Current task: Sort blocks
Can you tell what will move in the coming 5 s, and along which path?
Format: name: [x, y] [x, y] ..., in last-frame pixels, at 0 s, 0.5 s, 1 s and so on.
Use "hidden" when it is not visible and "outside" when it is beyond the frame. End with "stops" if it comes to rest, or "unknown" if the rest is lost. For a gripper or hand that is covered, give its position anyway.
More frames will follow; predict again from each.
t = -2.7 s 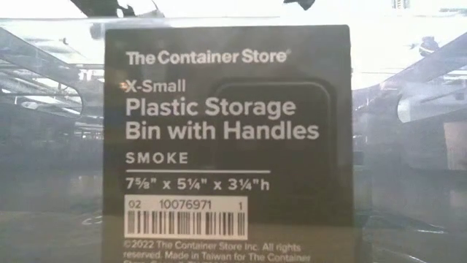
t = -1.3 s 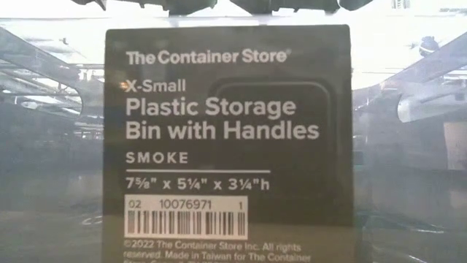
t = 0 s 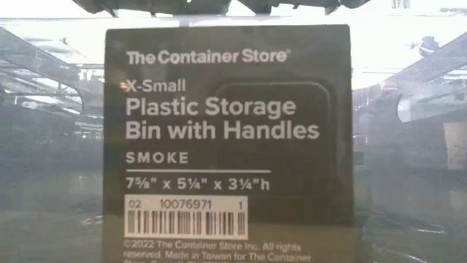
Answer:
green block: hidden hidden hidden hidden hidden hidden hidden hidden [274, 6] [352, 133] [405, 218]

